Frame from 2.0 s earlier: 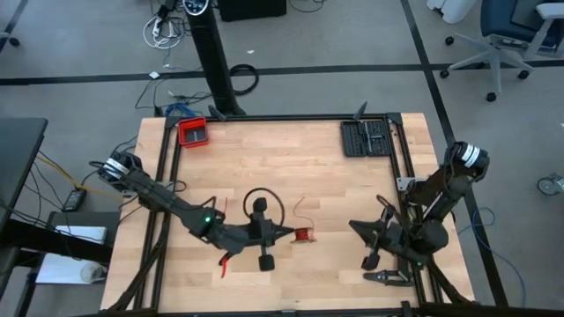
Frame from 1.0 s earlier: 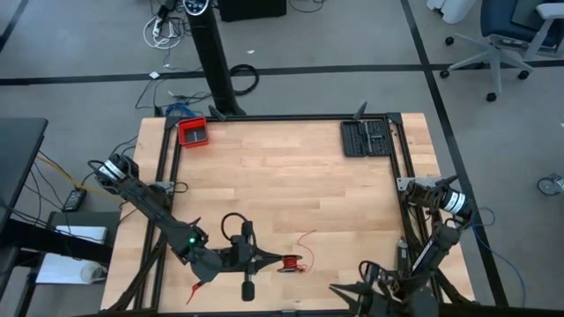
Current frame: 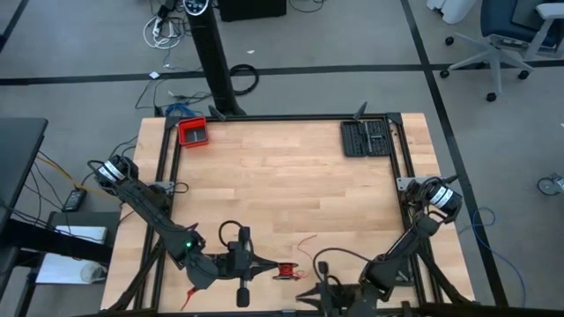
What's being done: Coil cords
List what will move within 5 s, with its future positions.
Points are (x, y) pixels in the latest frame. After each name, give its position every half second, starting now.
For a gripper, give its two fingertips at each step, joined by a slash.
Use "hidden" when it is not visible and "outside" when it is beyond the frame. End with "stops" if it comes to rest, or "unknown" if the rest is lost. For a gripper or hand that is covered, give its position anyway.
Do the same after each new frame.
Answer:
spool of red wire: (285, 270) (285, 270) (282, 269) (276, 266) (269, 257) (269, 255) (274, 248) (276, 247) (276, 245) (277, 242) (278, 239)
robot's left gripper: (277, 266)/(277, 266) (276, 265)/(276, 265) (276, 265)/(276, 265) (268, 261)/(268, 262) (260, 254)/(260, 254) (261, 251)/(261, 251) (267, 243)/(267, 243) (268, 245)/(268, 245) (269, 244)/(269, 244) (272, 242)/(272, 242) (270, 231)/(274, 240)
robot's right gripper: (298, 300)/(298, 299) (306, 265)/(306, 265) (321, 270)/(321, 270) (300, 287)/(300, 287) (288, 270)/(288, 270) (290, 265)/(289, 262) (284, 257)/(284, 253) (282, 252)/(282, 249) (282, 254)/(282, 250) (283, 247)/(283, 246) (281, 240)/(281, 240)

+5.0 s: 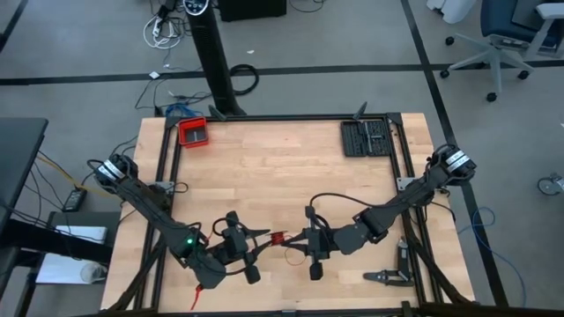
spool of red wire: (278, 239) (280, 233) (289, 220) (298, 206) (303, 207) (308, 211) (312, 211) (316, 206) (315, 210) stops
robot's left gripper: (270, 231)/(274, 240) (270, 225)/(275, 234) (273, 230)/(277, 239) (279, 218)/(284, 227) (282, 209)/(287, 217) (286, 202)/(291, 210) (301, 208)/(305, 217) (316, 205)/(320, 214) (322, 202)/(325, 211) (322, 213)/(324, 222) (323, 206)/(325, 214)
robot's right gripper: (281, 240)/(281, 240) (284, 239)/(284, 239) (290, 230)/(290, 230) (303, 208)/(303, 208) (312, 209)/(312, 208) (316, 215)/(316, 214) (321, 216)/(321, 216) (322, 211)/(322, 211) (319, 211)/(319, 211) (322, 218)/(322, 217) (323, 217)/(323, 217)

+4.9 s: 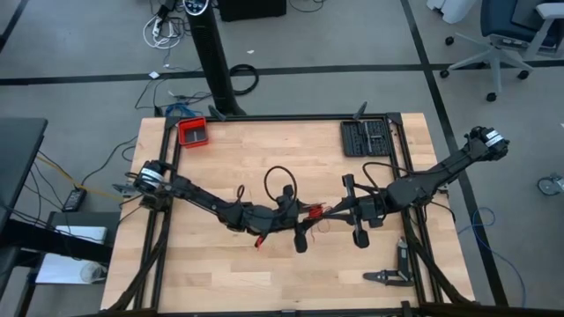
spool of red wire: (316, 211) (316, 211) (319, 209) (320, 206) (322, 203) (318, 215) (317, 210) (318, 206) (318, 203) (317, 201) (313, 192)
robot's left gripper: (322, 207)/(325, 216) (324, 208)/(324, 208) (317, 209)/(317, 209) (308, 215)/(308, 215) (306, 205)/(306, 205) (307, 203)/(307, 203) (309, 203)/(309, 203) (307, 198)/(310, 203) (306, 195)/(309, 200) (309, 197)/(309, 197) (305, 190)/(305, 190)
robot's right gripper: (322, 216)/(322, 216) (324, 217)/(324, 217) (327, 214)/(327, 214) (328, 199)/(328, 199) (328, 204)/(328, 204) (325, 214)/(325, 214) (323, 212)/(323, 211) (323, 207)/(323, 207) (322, 206)/(322, 206) (324, 206)/(323, 203) (335, 184)/(335, 181)

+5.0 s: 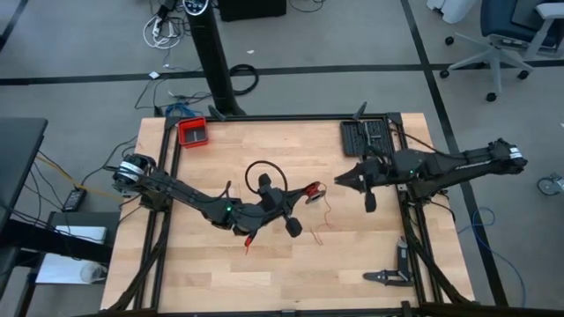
robot's right gripper: (335, 184)/(335, 181) (327, 195)/(326, 192) (329, 197)/(328, 195) (327, 203)/(326, 201) (325, 205)/(324, 203) (324, 206)/(324, 205) (324, 204)/(324, 204) (324, 204)/(324, 204) (322, 197)/(322, 197) (311, 204)/(311, 204) (307, 209)/(307, 209)

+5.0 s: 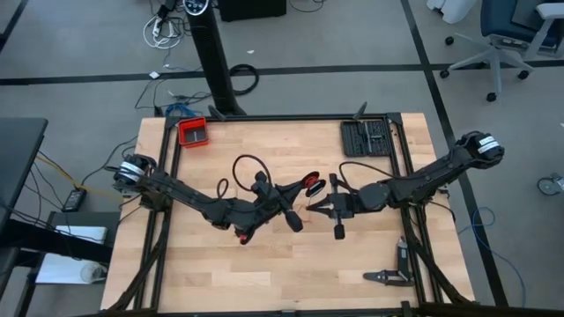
spool of red wire: (313, 184) (316, 185) (316, 194) (315, 194) (318, 198) (317, 199) (321, 191) (320, 191) (316, 194) (315, 196) (314, 198)
robot's left gripper: (304, 182)/(304, 182) (307, 183)/(307, 183) (308, 191)/(308, 191) (309, 192)/(309, 192) (312, 195)/(312, 195) (313, 193)/(313, 193) (303, 190)/(309, 200) (312, 195)/(318, 205) (317, 195)/(323, 206) (319, 198)/(324, 208) (321, 202)/(322, 203)
robot's right gripper: (307, 209)/(307, 209) (308, 207)/(308, 207) (322, 191)/(322, 191) (328, 197)/(328, 193) (327, 203)/(327, 198) (322, 201)/(322, 200) (326, 195)/(326, 195) (331, 194)/(331, 194) (323, 200)/(323, 200) (324, 201)/(324, 201) (320, 206)/(320, 206)

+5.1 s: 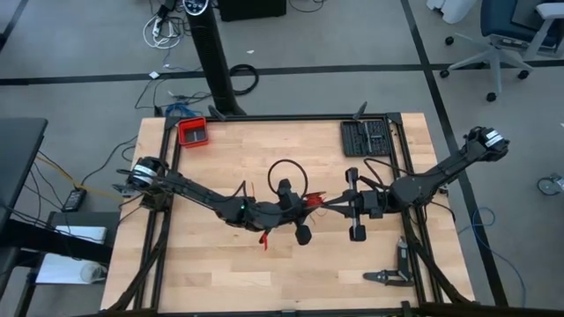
spool of red wire: (314, 199) (323, 195) (323, 210) (324, 218) (328, 214) (328, 210) (326, 211) (329, 204) (326, 209) (324, 223) (324, 229)
robot's left gripper: (321, 203)/(321, 203) (310, 209)/(310, 209) (307, 208)/(307, 209) (313, 202)/(314, 207) (314, 199)/(316, 204) (318, 201)/(320, 206) (319, 200)/(320, 203) (321, 202)/(321, 202) (319, 205)/(319, 205) (316, 222)/(316, 222) (316, 220)/(316, 220)
robot's right gripper: (321, 206)/(321, 206) (330, 200)/(330, 200) (330, 210)/(330, 210) (328, 223)/(328, 223) (336, 219)/(336, 219) (336, 213)/(336, 213) (333, 214)/(333, 213) (343, 212)/(342, 209) (344, 209)/(343, 205) (337, 212)/(336, 209) (339, 212)/(338, 208)

